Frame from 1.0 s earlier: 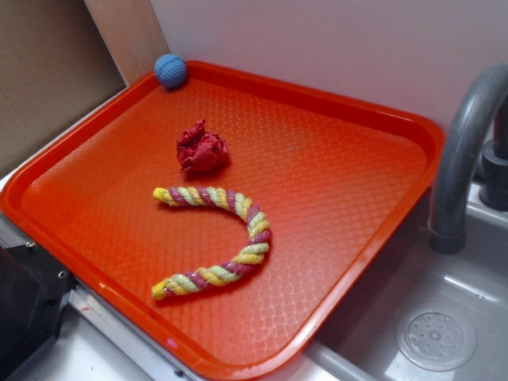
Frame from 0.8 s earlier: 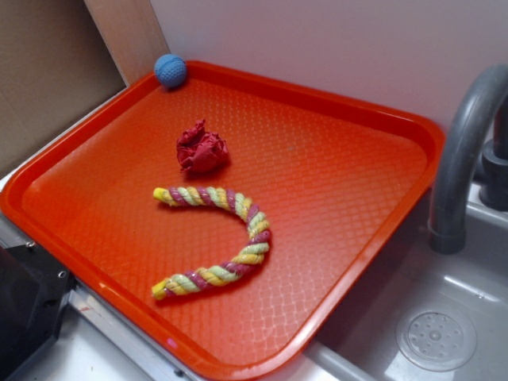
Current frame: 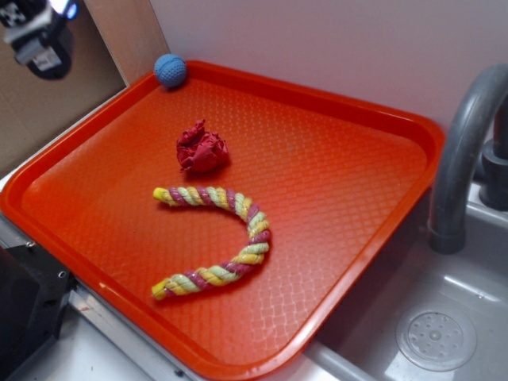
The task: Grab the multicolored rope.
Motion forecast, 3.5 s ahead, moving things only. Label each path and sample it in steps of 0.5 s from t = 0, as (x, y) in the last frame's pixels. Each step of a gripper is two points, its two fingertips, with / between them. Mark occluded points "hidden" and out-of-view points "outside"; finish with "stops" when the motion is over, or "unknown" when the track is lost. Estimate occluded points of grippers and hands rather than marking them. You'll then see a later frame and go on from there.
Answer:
multicolored rope: (217, 240) (217, 240) (217, 240) (219, 241) (225, 240) (222, 236) (204, 216) (143, 117)
robot gripper: (57, 73)/(71, 21) (135, 134)/(173, 91) (197, 217)/(245, 183) (235, 241)/(283, 206) (249, 232)/(282, 206) (246, 219)/(264, 204) (203, 187)/(225, 175) (133, 77)/(155, 57)

